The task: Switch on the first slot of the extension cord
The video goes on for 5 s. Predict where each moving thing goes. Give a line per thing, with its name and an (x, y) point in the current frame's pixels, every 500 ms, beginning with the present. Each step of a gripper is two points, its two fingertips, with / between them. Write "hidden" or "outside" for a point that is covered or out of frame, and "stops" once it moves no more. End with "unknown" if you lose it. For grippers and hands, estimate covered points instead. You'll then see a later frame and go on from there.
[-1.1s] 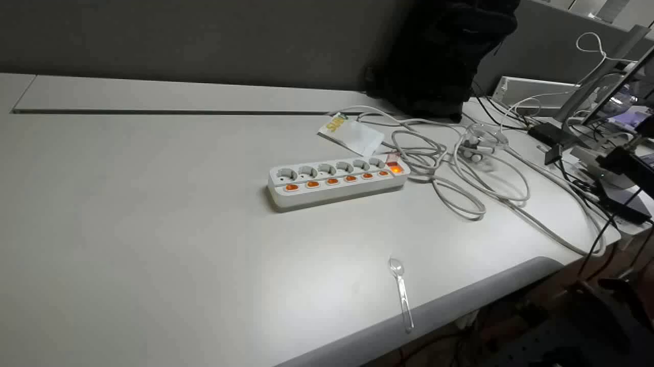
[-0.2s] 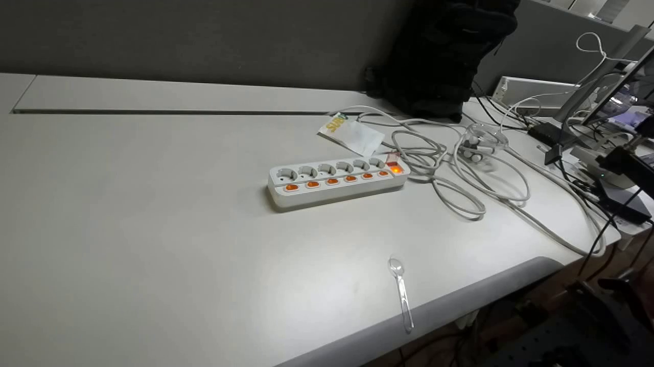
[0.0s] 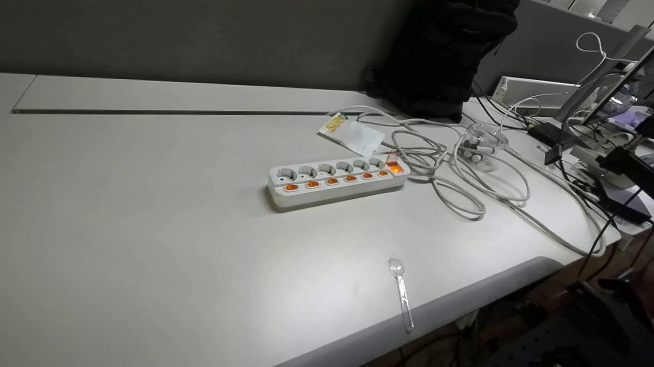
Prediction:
robot gripper: outside outside (514, 84)/(548, 79) (463, 113)/(472, 113) (424, 131)/(428, 132) (403, 141)/(407, 143) (401, 148)/(405, 150) (398, 159)/(402, 161) (393, 171)/(397, 172) (387, 170)/(391, 171) (382, 170)/(386, 171)

